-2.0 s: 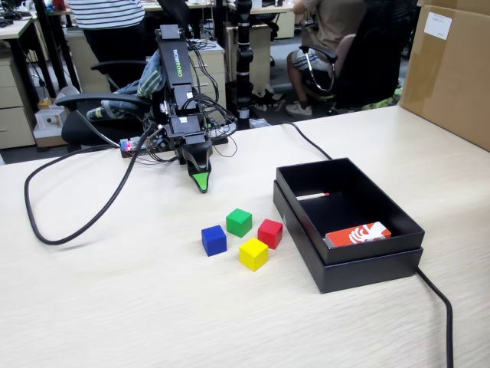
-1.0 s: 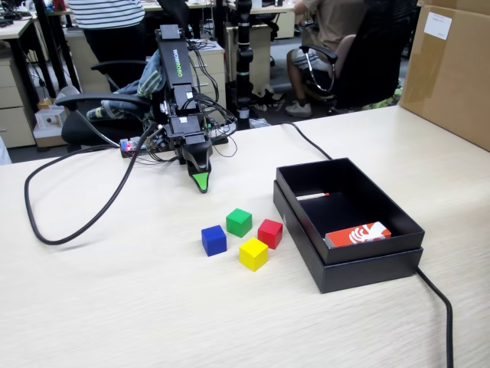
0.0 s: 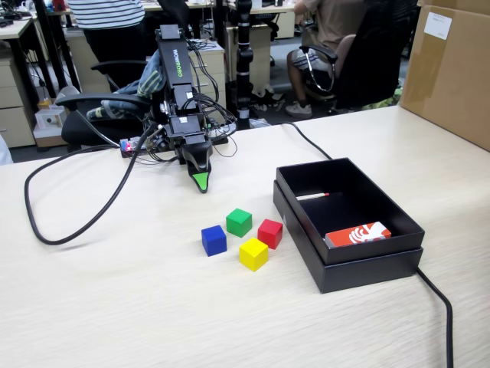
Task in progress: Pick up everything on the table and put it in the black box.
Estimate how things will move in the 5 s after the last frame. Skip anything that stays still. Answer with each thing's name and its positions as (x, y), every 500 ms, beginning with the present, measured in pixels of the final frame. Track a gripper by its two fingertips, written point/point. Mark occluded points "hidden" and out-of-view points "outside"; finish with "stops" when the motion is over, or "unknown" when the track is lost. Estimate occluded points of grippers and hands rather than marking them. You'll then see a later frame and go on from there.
black robot gripper: (204, 192)/(203, 169) (204, 192)/(203, 169) (204, 192)/(203, 169) (204, 192)/(203, 169) (204, 192)/(203, 169) (204, 192)/(203, 169) (204, 192)/(204, 169) (203, 189)/(202, 172) (198, 184)/(198, 179) (201, 172)/(202, 173) (208, 215)/(214, 222)

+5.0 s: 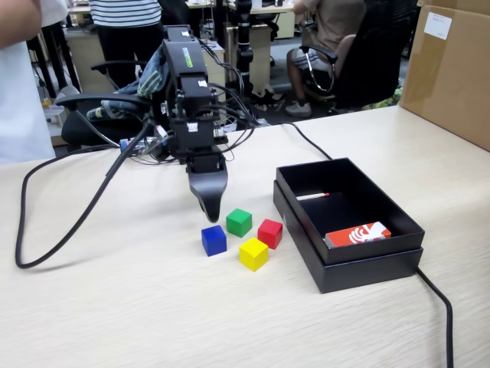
blue cube: (214, 240) (244, 199) (277, 151) (318, 177) (332, 202) (334, 205) stops
green cube: (239, 222) (239, 222) (239, 222) (239, 222) (239, 222) (239, 222) (238, 222) (237, 221) (247, 194) (287, 163) (309, 203)
black robot gripper: (208, 215)/(214, 222) (238, 188)/(249, 195) (272, 150)/(289, 156) (312, 175)/(330, 179) (313, 175)/(341, 173) (262, 160)/(284, 163) (233, 190)/(251, 206) (233, 212)/(245, 226) (242, 192)/(254, 205) (281, 160)/(302, 172) (303, 198)/(327, 211)

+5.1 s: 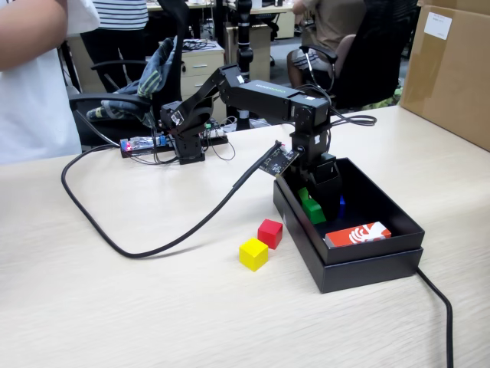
yellow cube: (253, 254) (253, 254) (253, 254) (256, 241) (282, 183) (324, 181) (326, 187) (343, 192) stops
black robot gripper: (308, 205)/(332, 219) (243, 164)/(262, 159) (233, 227)/(253, 245) (245, 234)/(267, 254) (271, 181)/(291, 192) (316, 179)/(337, 183) (319, 184)/(339, 189) (328, 192)/(362, 192) (280, 168)/(307, 170) (253, 215)/(276, 234) (260, 230)/(280, 250)

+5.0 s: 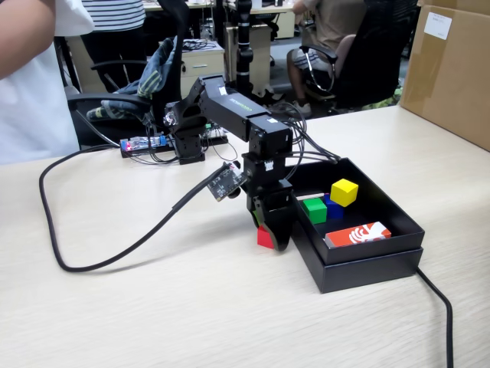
red cube: (269, 234) (250, 235) (250, 235) (252, 235) (255, 219) (319, 166) (317, 195) stops
black robot gripper: (260, 230)/(280, 250) (259, 205)/(268, 213) (237, 212)/(258, 230) (241, 226)/(252, 240) (243, 214)/(252, 225) (304, 165)/(321, 169) (299, 179)/(314, 184) (261, 131)/(277, 121) (206, 154)/(207, 147) (206, 184)/(206, 177) (211, 189)/(215, 170)

